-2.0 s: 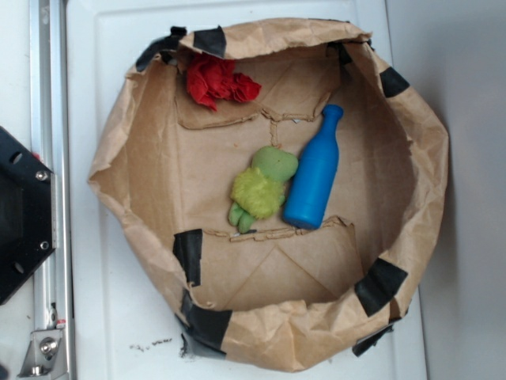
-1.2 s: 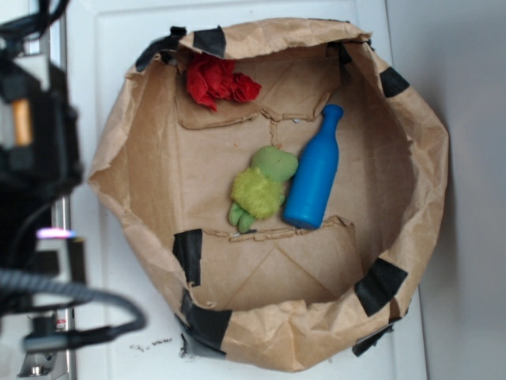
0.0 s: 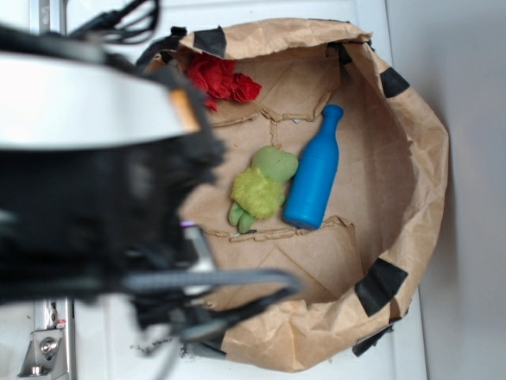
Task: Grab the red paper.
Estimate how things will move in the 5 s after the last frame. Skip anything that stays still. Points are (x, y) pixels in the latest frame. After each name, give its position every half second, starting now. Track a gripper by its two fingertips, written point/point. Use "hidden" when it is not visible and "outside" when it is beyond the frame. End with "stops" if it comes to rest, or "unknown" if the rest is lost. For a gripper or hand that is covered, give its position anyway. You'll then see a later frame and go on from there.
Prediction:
robot's right gripper: (146, 134)/(190, 252) (143, 178)/(228, 257) (221, 160)/(298, 220) (219, 149)/(297, 189) (139, 171)/(214, 198) (106, 176)/(178, 207) (106, 176)/(177, 207) (144, 166)/(220, 184) (147, 177)/(227, 193) (178, 192)/(256, 204) (192, 188)/(270, 199)

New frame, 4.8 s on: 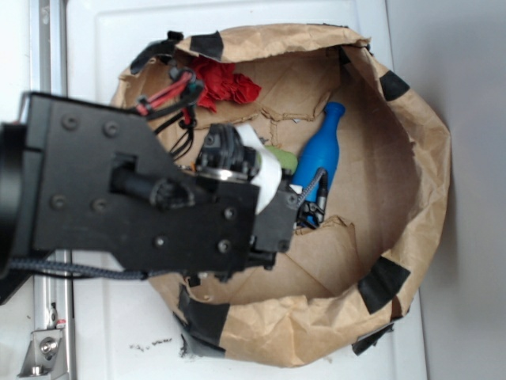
robot's right gripper: (190, 192)/(268, 203) (195, 183)/(273, 193) (173, 140)/(249, 144) (191, 112)/(266, 115) (209, 103)/(281, 107) (207, 97)/(278, 99) (186, 102)/(259, 100) (184, 97)/(255, 98) (193, 93)/(259, 96) (193, 97)/(257, 100) (203, 96)/(240, 97)

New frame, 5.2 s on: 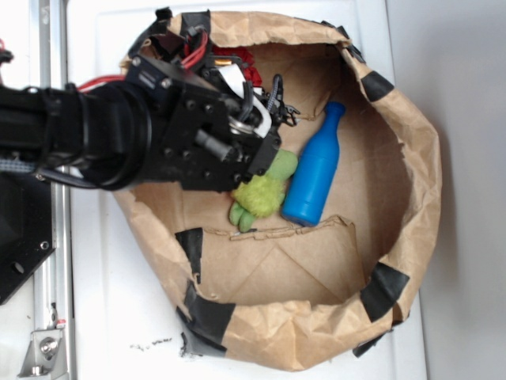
crumpled red paper: (225, 74) (224, 73) (224, 73) (224, 73) (224, 73) (224, 72) (226, 69) (231, 65) (231, 63) (239, 60) (246, 55)
robot's right gripper: (205, 96)/(236, 96) (207, 96)/(225, 96) (209, 99)/(228, 100) (196, 98)/(228, 99) (191, 89)/(255, 90) (197, 91)/(266, 94) (203, 86)/(271, 88) (205, 72)/(273, 71) (193, 59)/(261, 55) (199, 50)/(264, 45) (215, 41)/(273, 35)

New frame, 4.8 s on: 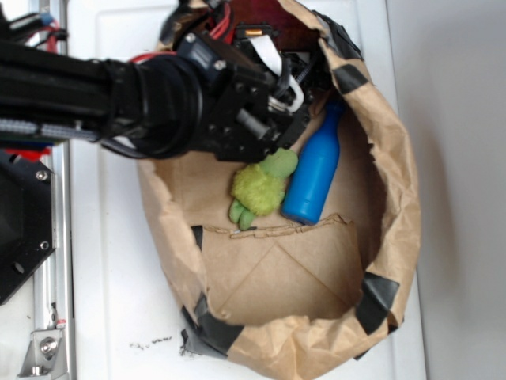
crumpled red paper: (247, 57) (244, 55) (243, 61) (256, 129) (269, 116) (277, 81) stops
robot's right gripper: (211, 43)/(273, 37) (215, 41)/(267, 37) (214, 46)/(265, 47) (231, 118)/(268, 134) (211, 189)/(234, 202) (181, 154)/(220, 170) (170, 122)/(248, 147) (192, 106)/(271, 125) (223, 107)/(300, 124) (235, 95)/(310, 110) (236, 77)/(310, 88)

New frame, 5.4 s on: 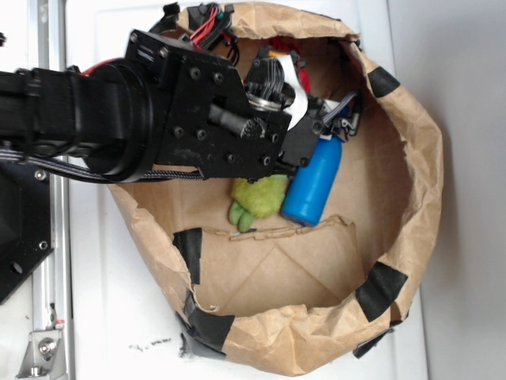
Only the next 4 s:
crumpled red paper: (278, 74) (276, 72) (274, 70) (274, 61) (274, 55) (261, 75) (245, 130) (233, 198) (221, 202)
robot's right gripper: (240, 88)/(308, 99) (237, 83)/(304, 90) (233, 71)/(300, 79) (240, 57)/(307, 65) (250, 55)/(302, 59) (249, 58)/(299, 62) (236, 102)/(290, 114) (219, 175)/(284, 199) (214, 154)/(279, 183)

